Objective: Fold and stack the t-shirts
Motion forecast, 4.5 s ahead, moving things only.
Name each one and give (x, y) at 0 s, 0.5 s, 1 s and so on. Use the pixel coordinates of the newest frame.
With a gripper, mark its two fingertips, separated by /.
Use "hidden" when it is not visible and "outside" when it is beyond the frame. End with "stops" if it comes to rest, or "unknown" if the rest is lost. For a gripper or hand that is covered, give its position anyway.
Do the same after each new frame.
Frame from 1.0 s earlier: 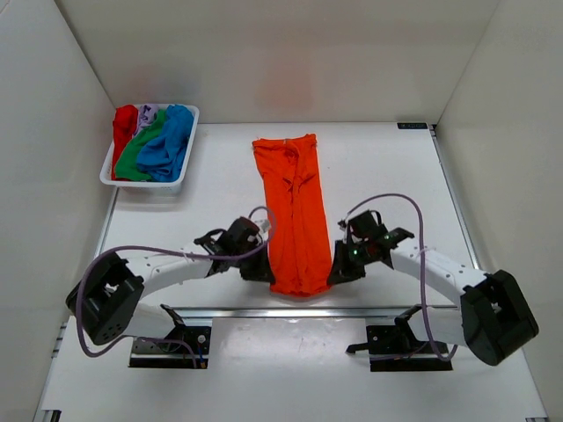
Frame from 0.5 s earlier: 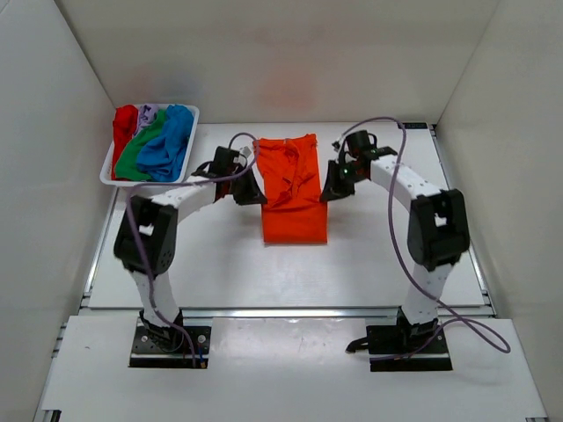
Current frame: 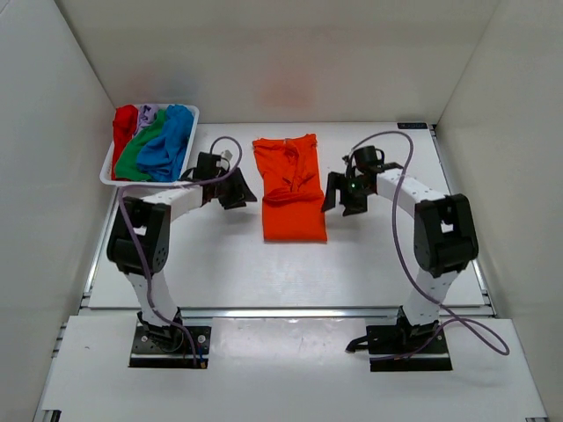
orange t-shirt: (291, 189) (290, 187) (290, 198) (292, 230) (291, 215) (290, 203) (305, 194) (369, 162) (394, 155) (403, 152)
robot's left gripper: (246, 206)/(257, 200) (263, 238)/(273, 233) (268, 216)/(268, 216) (265, 280)/(265, 280) (263, 184)/(265, 183) (241, 187)/(252, 179) (239, 192)/(250, 184) (245, 196)/(255, 189) (245, 202)/(256, 195) (240, 211)/(260, 200)
robot's right gripper: (322, 212)/(340, 215) (315, 235)/(324, 239) (319, 219)/(319, 219) (323, 284)/(323, 284) (319, 188)/(320, 188) (314, 192)/(332, 196) (318, 199)/(318, 199) (394, 167)/(394, 167) (420, 157)/(420, 157) (420, 141)/(449, 139)

